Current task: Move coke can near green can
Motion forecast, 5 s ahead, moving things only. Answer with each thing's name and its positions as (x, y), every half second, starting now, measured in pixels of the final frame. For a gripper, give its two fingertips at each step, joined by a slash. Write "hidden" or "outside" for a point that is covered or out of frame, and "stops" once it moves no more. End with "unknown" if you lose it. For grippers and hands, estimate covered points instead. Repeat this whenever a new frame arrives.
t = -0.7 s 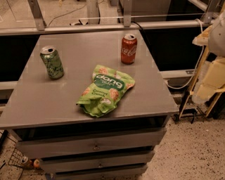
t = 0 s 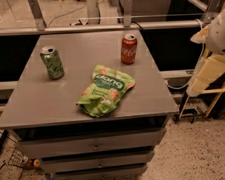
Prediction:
red Coca-Cola can: (129, 49) (129, 49) (129, 49) (129, 49) (129, 49) (129, 49) (129, 49) (129, 49) (127, 46) (124, 37) (122, 30)
robot gripper with yellow fingers: (191, 93)/(192, 39) (175, 73)/(185, 31) (159, 53)/(178, 23) (150, 51)/(169, 24) (141, 49)/(160, 24) (133, 48)/(152, 25) (126, 48)/(144, 28) (120, 47)/(133, 33) (118, 41)/(123, 33) (117, 32)/(120, 23) (115, 25)/(119, 15)

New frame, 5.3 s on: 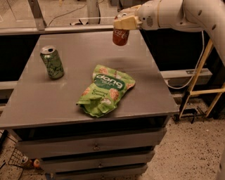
red Coca-Cola can: (121, 30) (98, 29) (79, 36) (72, 49) (70, 52) (69, 54) (68, 56) (68, 58) stops
robot gripper with yellow fingers: (114, 24)/(118, 14) (90, 25)/(92, 13) (70, 34)/(71, 20) (63, 46)/(64, 34) (61, 49)/(62, 37) (60, 51)/(61, 39) (60, 53)/(60, 41) (60, 57)/(60, 41) (63, 63)/(61, 37) (69, 64)/(68, 38) (85, 65)/(88, 40)

